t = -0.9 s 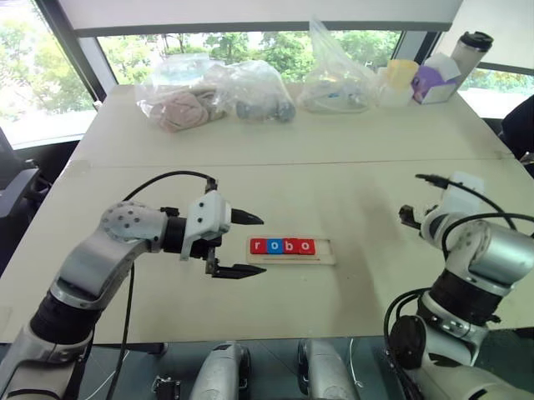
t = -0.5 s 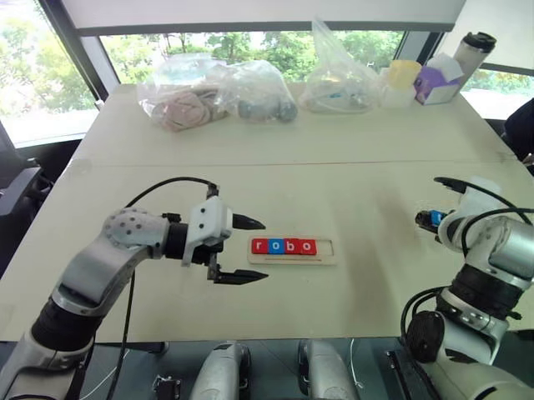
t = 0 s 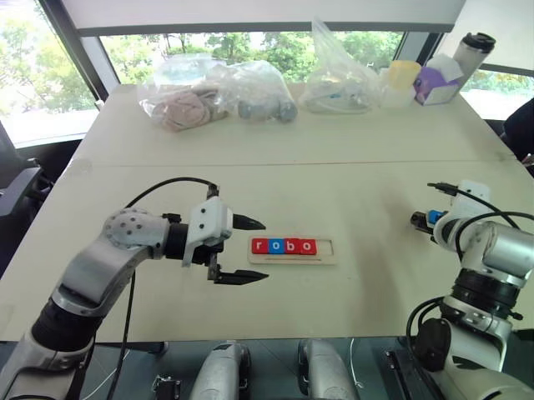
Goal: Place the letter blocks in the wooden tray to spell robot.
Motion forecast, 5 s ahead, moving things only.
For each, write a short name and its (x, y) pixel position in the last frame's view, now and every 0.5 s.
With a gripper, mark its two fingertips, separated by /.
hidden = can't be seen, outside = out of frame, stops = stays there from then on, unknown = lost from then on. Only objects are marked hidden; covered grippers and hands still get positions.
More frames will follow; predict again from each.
blue letter t block: (438, 218) (436, 215) (389, 229) (372, 244) (371, 251) (373, 253) (374, 254) (372, 253) (369, 252) (351, 242) (336, 245)
left gripper: (266, 227)/(269, 275) (266, 227)/(269, 275) (266, 227)/(268, 274) (264, 226)/(266, 272) (262, 224)/(264, 271) (255, 225)/(255, 271) (250, 225)/(249, 271) stops
right gripper: (413, 217)/(451, 212) (424, 214)/(443, 211) (380, 233)/(399, 227) (363, 250)/(382, 243) (358, 252)/(388, 244) (366, 255)/(392, 233) (376, 264)/(386, 233) (373, 262)/(380, 237) (369, 261)/(373, 241) (353, 251)/(354, 233) (339, 254)/(339, 236)

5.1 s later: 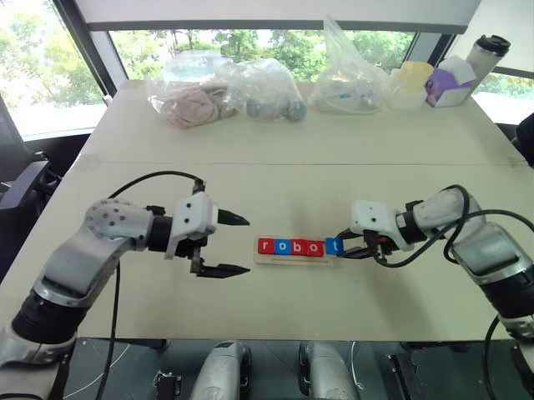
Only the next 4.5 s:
right gripper: (336, 255)/(336, 238) (335, 258)/(335, 239) (335, 260)/(333, 230) (332, 240)/(331, 204) (333, 232)/(335, 198) (332, 237)/(335, 203) (331, 237)/(334, 203) (328, 236)/(331, 201) (322, 241)/(325, 206) (335, 233)/(336, 196)

